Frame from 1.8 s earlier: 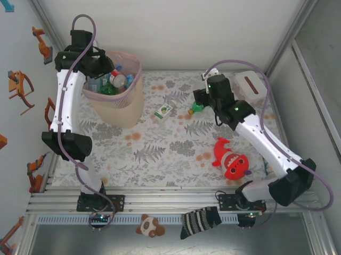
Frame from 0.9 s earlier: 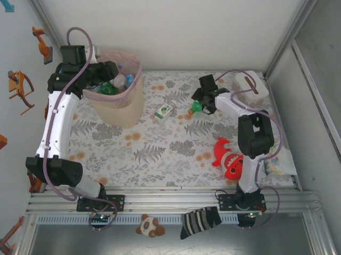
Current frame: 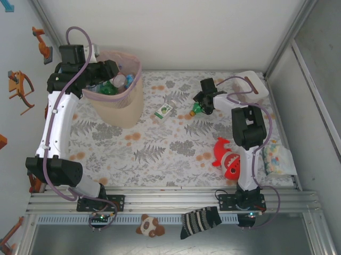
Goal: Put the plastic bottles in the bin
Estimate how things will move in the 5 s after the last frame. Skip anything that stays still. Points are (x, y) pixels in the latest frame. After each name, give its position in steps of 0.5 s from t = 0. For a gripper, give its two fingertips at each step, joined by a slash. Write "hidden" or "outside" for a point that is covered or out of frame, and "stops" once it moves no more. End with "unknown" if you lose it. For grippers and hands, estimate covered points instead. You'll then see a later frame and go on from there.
green bottle with yellow cap: (200, 107) (200, 105) (195, 91) (188, 81) (179, 84) (173, 86) (167, 81) (160, 75) (137, 63) (125, 62) (121, 63)
robot's left gripper: (109, 71)/(117, 68) (109, 73)/(117, 71) (118, 70)/(126, 68) (143, 69)/(149, 75) (164, 70)/(168, 85) (173, 72)/(175, 88) (175, 74)/(177, 85) (174, 72)/(176, 83) (137, 51)/(146, 56) (101, 43)/(109, 40) (111, 56)/(116, 51)
robot's right gripper: (198, 100)/(205, 107) (200, 98)/(207, 105) (194, 83)/(203, 85) (184, 84)/(190, 78) (176, 91)/(178, 80) (171, 94)/(172, 82) (169, 96)/(171, 85) (171, 100)/(174, 84) (179, 101)/(186, 83) stops

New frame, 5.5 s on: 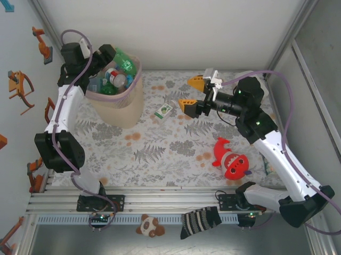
clear bottle with red label: (114, 75) (114, 75) (116, 77) (115, 77) (114, 77) (117, 80) (119, 80) hidden hidden (116, 78) (116, 78)
robot's left gripper: (105, 59)/(115, 51) (116, 43)/(120, 41) (124, 54)/(127, 54) (122, 58)/(125, 58) (123, 59)/(127, 58) (125, 71)/(127, 71) (126, 69)/(128, 69) (133, 62)/(136, 62) (163, 74)/(169, 78) (170, 90)/(179, 97) (164, 99)/(176, 109)
robot's right gripper: (179, 101)/(187, 84) (178, 100)/(186, 83) (178, 100)/(186, 84) (178, 100)/(186, 84) (178, 100)/(187, 84) (178, 100)/(187, 84) (179, 101)/(187, 84) (180, 100)/(188, 84) (191, 91)/(205, 78) (197, 90)/(213, 78) (197, 90)/(213, 78)

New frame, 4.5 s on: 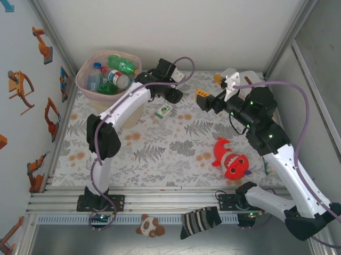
clear bottle with white and green label: (165, 110) (165, 110) (165, 110) (165, 108) (161, 81) (129, 69) (112, 70) (111, 75) (109, 80) stops
robot's left gripper: (170, 90)/(179, 97) (164, 99)/(176, 108) (162, 108)/(172, 115) (163, 109)/(171, 115) (160, 77)/(170, 83) (124, 58)/(138, 59) (100, 74)/(112, 68) (95, 79)/(107, 69) (90, 77)/(104, 66) (94, 93)/(110, 88) (97, 122)/(117, 119)
robot's right gripper: (197, 90)/(213, 78) (197, 90)/(213, 78) (197, 90)/(213, 79) (197, 91)/(213, 79) (197, 91)/(213, 79) (197, 92)/(213, 80) (196, 93)/(212, 81) (195, 93)/(211, 81) (194, 94)/(209, 82) (201, 97)/(218, 87) (225, 120)/(246, 119)

